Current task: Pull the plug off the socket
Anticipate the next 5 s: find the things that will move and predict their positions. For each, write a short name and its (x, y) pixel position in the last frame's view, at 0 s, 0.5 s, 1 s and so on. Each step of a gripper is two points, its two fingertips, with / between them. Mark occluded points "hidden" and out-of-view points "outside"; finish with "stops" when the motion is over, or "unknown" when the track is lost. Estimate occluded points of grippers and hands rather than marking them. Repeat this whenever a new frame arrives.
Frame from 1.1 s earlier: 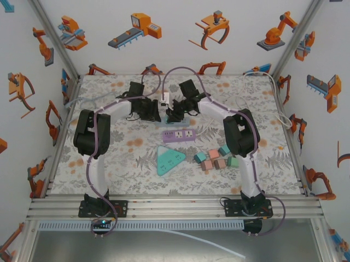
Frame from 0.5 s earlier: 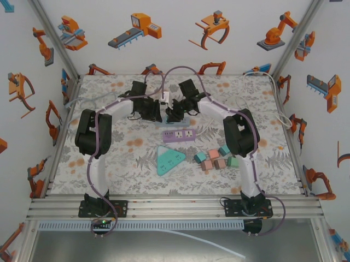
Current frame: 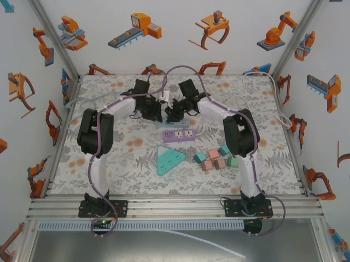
teal cube plug: (169, 118) (169, 118) (169, 118) (166, 108) (185, 100) (218, 111) (238, 130) (232, 141) (232, 145) stops
robot's left gripper: (158, 114)/(164, 115) (158, 114)/(164, 115) (159, 114)/(165, 115) (159, 114)/(165, 116) (158, 113)/(165, 114) (158, 98)/(168, 102) (173, 111)/(177, 126) (175, 115)/(178, 132) (168, 113)/(176, 129) (134, 112)/(152, 122) (98, 130)/(118, 130)
robot's right gripper: (162, 117)/(163, 112) (162, 117)/(163, 112) (162, 116)/(163, 112) (160, 104)/(160, 99) (176, 98)/(179, 93) (243, 91)/(247, 94) (244, 121)/(247, 125) (238, 132)/(240, 136) (238, 135)/(243, 140) (251, 123)/(259, 129) (238, 123)/(254, 127)

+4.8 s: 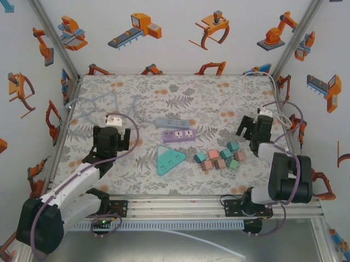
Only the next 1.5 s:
robot's left gripper: (103, 129)/(124, 131) (96, 129)/(115, 128) (96, 125)/(114, 123) (97, 125)/(115, 123)
robot's right gripper: (245, 121)/(258, 126) (237, 121)/(254, 123) stops

